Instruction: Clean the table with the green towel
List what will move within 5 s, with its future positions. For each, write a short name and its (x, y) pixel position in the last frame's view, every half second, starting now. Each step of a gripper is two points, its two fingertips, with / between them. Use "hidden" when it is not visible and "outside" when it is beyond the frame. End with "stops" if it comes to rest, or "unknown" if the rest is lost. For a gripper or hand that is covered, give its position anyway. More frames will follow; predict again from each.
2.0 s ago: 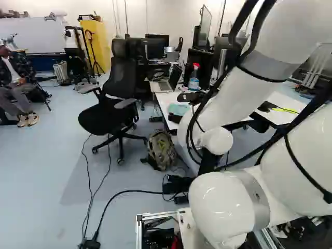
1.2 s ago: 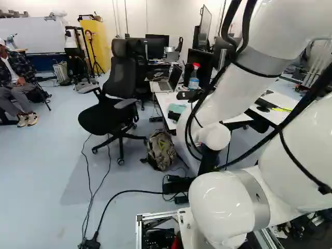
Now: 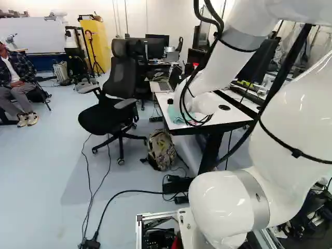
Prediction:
green towel: (182, 113) (182, 113) (182, 113) (182, 113) (182, 113) (181, 113) (181, 112) (182, 111) (187, 107) (195, 104) (202, 105)
robot's right gripper: (170, 101)/(191, 101) (171, 105)/(191, 104) (172, 107)/(191, 107) (172, 108)/(191, 108) (172, 110)/(191, 110) (172, 110)/(191, 110) (179, 111)/(183, 111) (180, 109)/(183, 109) (185, 103)/(188, 103) (193, 101)/(196, 101) (200, 101)/(204, 101)

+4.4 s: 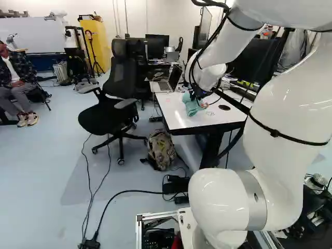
green towel: (193, 104) (201, 104) (209, 105) (212, 107) (212, 110) (213, 111) (213, 112) (212, 111) (208, 109) (210, 109) (213, 110)
robot's right gripper: (191, 101)/(194, 101) (199, 101)/(202, 101) (207, 102)/(210, 102) (212, 104)/(215, 104) (210, 108)/(214, 109) (210, 110)/(213, 110) (210, 112)/(213, 113) (209, 112)/(212, 112) (205, 108)/(208, 109) (206, 110)/(209, 110) (213, 112)/(216, 113)

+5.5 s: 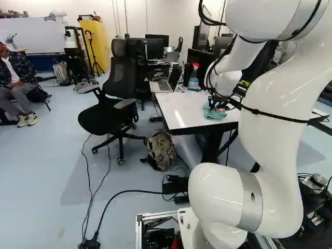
green towel: (214, 110) (212, 111) (210, 112) (214, 112) (217, 112) (216, 112) (209, 112) (201, 111) (193, 109) (186, 107) (179, 105)
robot's right gripper: (211, 111)/(214, 111) (205, 111)/(208, 112) (208, 113)/(211, 113) (215, 112)/(218, 113) (219, 113)/(222, 114) (214, 110)/(217, 110) (207, 108)/(211, 108) (199, 107)/(202, 108) (191, 107)/(194, 107) (183, 105)/(186, 105) (177, 101)/(180, 101)

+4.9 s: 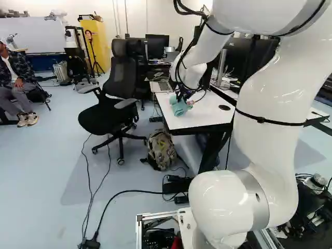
green towel: (179, 105) (176, 103) (174, 101) (172, 101) (172, 102) (172, 102) (167, 100) (169, 99) (173, 100) (171, 101) (168, 102)
robot's right gripper: (178, 102)/(181, 102) (173, 99)/(176, 99) (170, 97)/(172, 97) (170, 99)/(172, 99) (170, 101)/(172, 101) (169, 101)/(172, 101) (165, 99)/(167, 99) (167, 98)/(169, 98) (172, 99)/(175, 99) (171, 102)/(174, 102) (166, 101)/(169, 101)

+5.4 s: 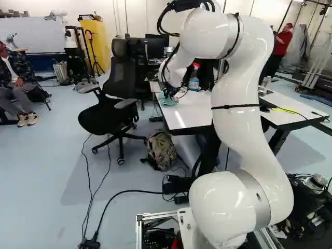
green towel: (168, 100) (170, 98) (176, 99) (177, 101) (176, 103) (170, 105) (167, 106) (166, 105) (167, 103) (168, 100) (169, 98)
robot's right gripper: (166, 98)/(168, 98) (168, 97)/(171, 97) (175, 98)/(177, 98) (176, 100)/(178, 100) (174, 101)/(177, 101) (169, 102)/(172, 102) (165, 103)/(168, 103) (165, 102)/(168, 102) (165, 99)/(168, 99) (168, 97)/(171, 97) (167, 96)/(170, 96)

